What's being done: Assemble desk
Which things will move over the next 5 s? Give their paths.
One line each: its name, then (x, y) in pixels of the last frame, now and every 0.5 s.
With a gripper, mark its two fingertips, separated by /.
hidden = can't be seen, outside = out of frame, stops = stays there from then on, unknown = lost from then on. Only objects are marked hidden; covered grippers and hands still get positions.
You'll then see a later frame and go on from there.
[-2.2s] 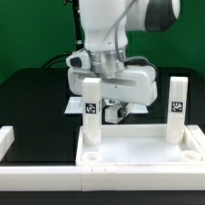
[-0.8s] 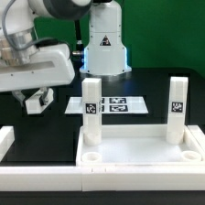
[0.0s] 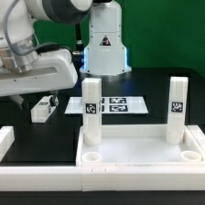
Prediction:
white desk leg: (43, 109) (43, 109) (43, 109) (43, 109) (43, 109) (43, 106) (39, 99) (35, 92) (29, 90) (68, 63) (85, 72)
gripper: (29, 106)/(48, 104) (29, 100)/(55, 96) (16, 105)/(42, 102) (21, 107)/(46, 107) (25, 111)/(49, 112) (32, 111)/(42, 111) (29, 91)/(40, 90) (22, 85)/(35, 83) (17, 80)/(32, 77) (53, 40)/(73, 38) (65, 44)/(85, 43)

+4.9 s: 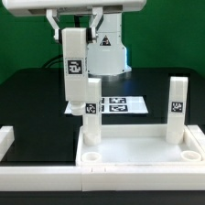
white desk leg: (76, 70) (121, 81) (163, 91) (186, 100) (190, 108) (199, 116) (196, 117) (194, 118) (196, 121) (196, 126) (194, 127)
gripper: (65, 43)/(85, 43) (139, 61)/(159, 59) (150, 66)/(169, 65) (177, 74)/(196, 73) (182, 84)/(201, 83) (194, 92)/outside (190, 92)/outside (186, 92)/outside (190, 95)/outside (189, 103)/outside (178, 101)/outside

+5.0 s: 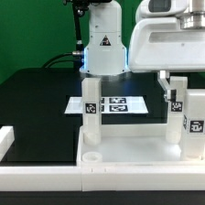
gripper: (178, 101)/outside (169, 101)/outside (183, 105)/outside (190, 105)/outside (182, 105)/(196, 108) (190, 105)/(196, 109) (188, 103)/outside (180, 104)/outside (177, 105)/outside (187, 105)/outside (186, 105)/(193, 109)

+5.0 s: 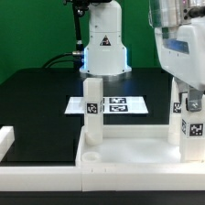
gripper: (186, 105)/(193, 109) (190, 98)/outside (179, 97)/outside (177, 104)/outside (189, 104)/outside (190, 103)/(203, 107) outside (200, 102)/outside (186, 104)/outside (186, 105)/outside (197, 103)/outside

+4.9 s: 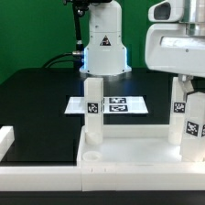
white desk leg: (195, 128) (193, 128) (191, 127) (189, 127) stops
white desk top with legs: (141, 147) (138, 145) (135, 142) (135, 144) (136, 145) stops
gripper: (195, 103)/outside (198, 105)/outside (203, 107)/(201, 110) outside outside (170, 61)/(180, 57) (154, 62)/(177, 55) (100, 56)/(128, 49) (92, 57)/(127, 50) (61, 71)/(93, 65) (63, 74)/(94, 67)

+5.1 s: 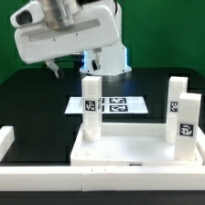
white desk leg: hidden hidden hidden hidden hidden hidden hidden (85, 91) (76, 88) (69, 87) (64, 88)
gripper: (63, 77)/(93, 70) (64, 84)/(92, 80) (70, 89)/(96, 87) (71, 91)/(97, 90) (79, 94)/(102, 94) (80, 97)/(103, 98) (83, 98)/(97, 98) (78, 93)/(89, 91) (72, 91)/(83, 86) (75, 83)/(83, 77) (69, 82)/(71, 76)

